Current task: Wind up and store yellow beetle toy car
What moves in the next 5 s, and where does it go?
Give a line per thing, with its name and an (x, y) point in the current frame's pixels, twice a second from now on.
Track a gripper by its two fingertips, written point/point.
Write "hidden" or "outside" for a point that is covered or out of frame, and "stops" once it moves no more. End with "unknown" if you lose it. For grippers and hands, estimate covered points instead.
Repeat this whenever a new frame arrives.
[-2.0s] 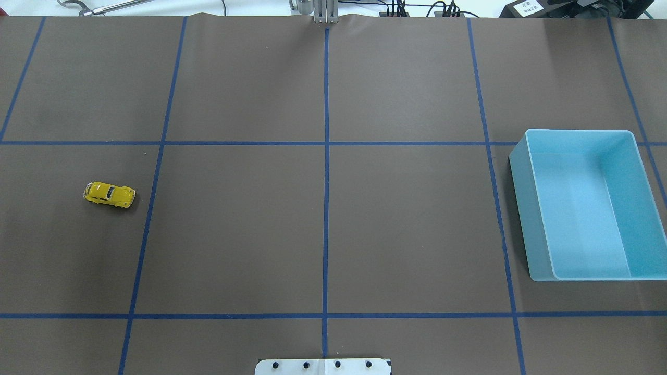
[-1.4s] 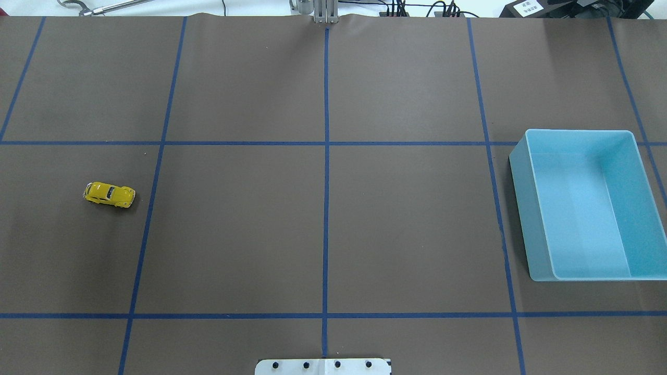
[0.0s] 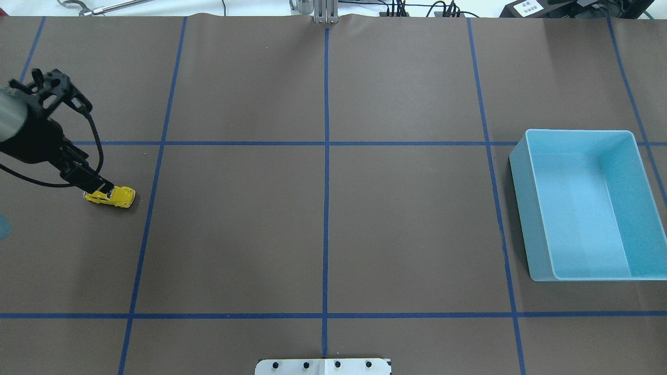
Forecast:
robot's left gripper: (85, 158)/(108, 186) (126, 184)/(142, 218) (127, 174)/(127, 215) (125, 169)/(118, 210) (121, 168)/(111, 207) (114, 165)/(105, 204) (127, 168)/(114, 205) (133, 169)/(115, 203) (129, 174)/(110, 208) stops

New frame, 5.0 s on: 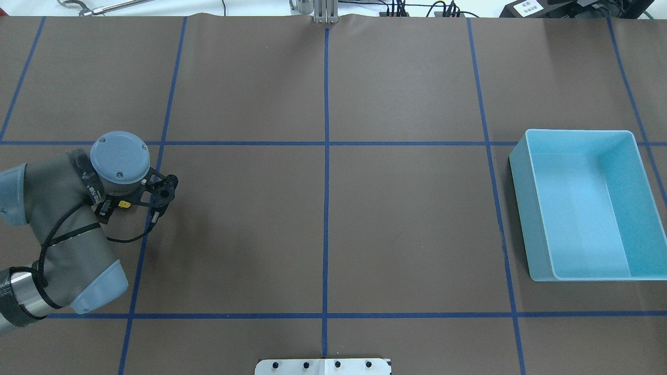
yellow beetle toy car: (109, 195) hidden hidden hidden hidden hidden hidden (109, 166) (101, 172) (88, 182) (80, 185)
robot's left gripper: (126, 175)/(108, 209) (126, 178)/(109, 212) (125, 179)/(108, 212) (124, 181)/(108, 212) (124, 182)/(109, 212) (121, 186)/(110, 208) (122, 183)/(113, 201) (123, 155)/(116, 175) (107, 159)/(101, 179) (99, 171)/(92, 190) (94, 180)/(87, 198)

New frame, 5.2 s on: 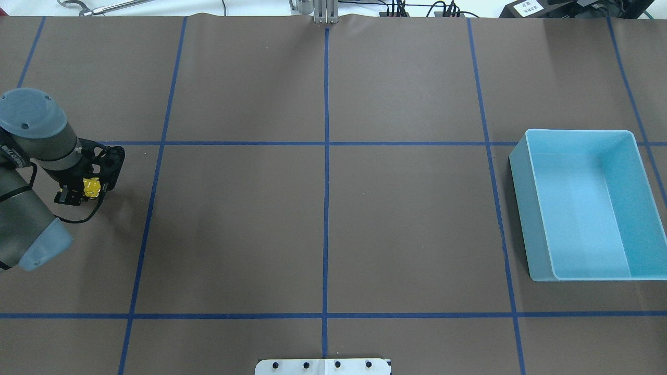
yellow beetle toy car: (78, 185) (74, 188) (70, 191) (63, 194) (55, 199) (47, 203) (42, 204) (37, 206) (33, 207) (27, 208) (19, 208)
robot's left gripper: (92, 179)/(85, 198) (88, 182)/(81, 200) (84, 185)/(76, 203) (76, 187)/(68, 206) (68, 192)/(60, 210) (64, 194)/(56, 213) (57, 195)/(49, 214) (51, 198)/(42, 217) (46, 200)/(37, 219) (41, 201)/(31, 220) (34, 202)/(25, 221)

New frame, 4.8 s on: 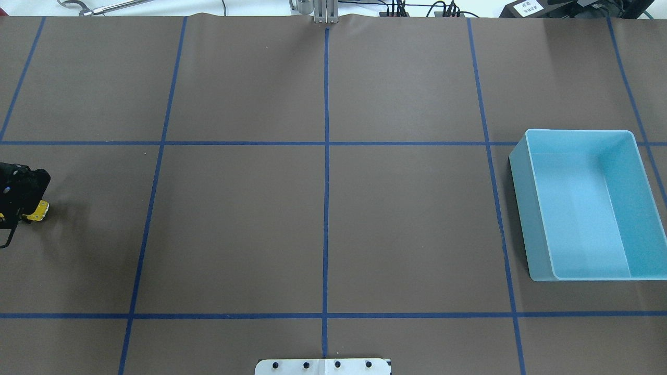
yellow beetle toy car: (23, 208) (16, 208) (10, 208) (6, 209) (13, 212) (63, 224) (142, 242) (287, 272) (386, 293) (414, 298) (442, 303)
robot's left gripper: (38, 201)/(29, 220) (30, 202)/(21, 221) (25, 203)/(15, 222) (19, 204)/(9, 223) (15, 203)/(5, 222) (16, 195)/outside (13, 190)/outside (10, 190)/outside outside outside outside

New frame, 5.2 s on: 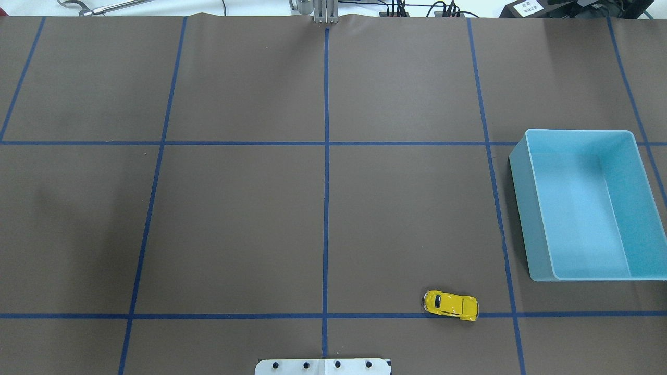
robot's right gripper: outside (659, 141)/outside (591, 143)/(610, 118) (551, 168)/(564, 135) (505, 212)/(521, 178) (465, 264)/(483, 226) (455, 309)/(470, 268) (459, 332)/(471, 290) (458, 324)/(470, 284) (447, 316)/(458, 279) (445, 312)/(454, 283)

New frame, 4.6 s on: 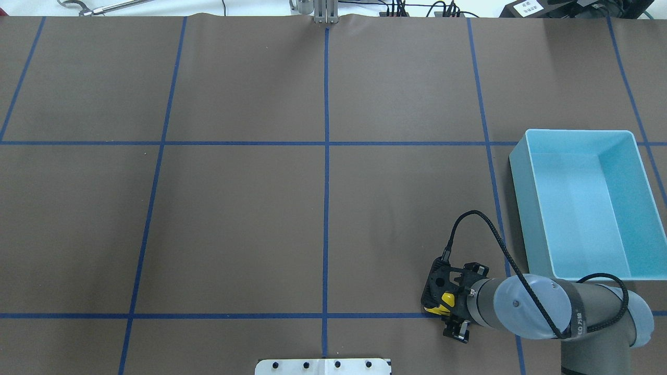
yellow beetle toy car: (451, 305) (453, 299) (483, 255) (516, 208) (574, 178) (576, 185) (564, 192) stops
robot's right gripper: (446, 315)/(457, 280) (445, 308)/(453, 284) (460, 276)/(468, 257) (508, 213)/(517, 195) (570, 186)/(579, 168) (594, 181)/(603, 163) (596, 182)/(612, 153) (655, 163)/outside outside outside outside

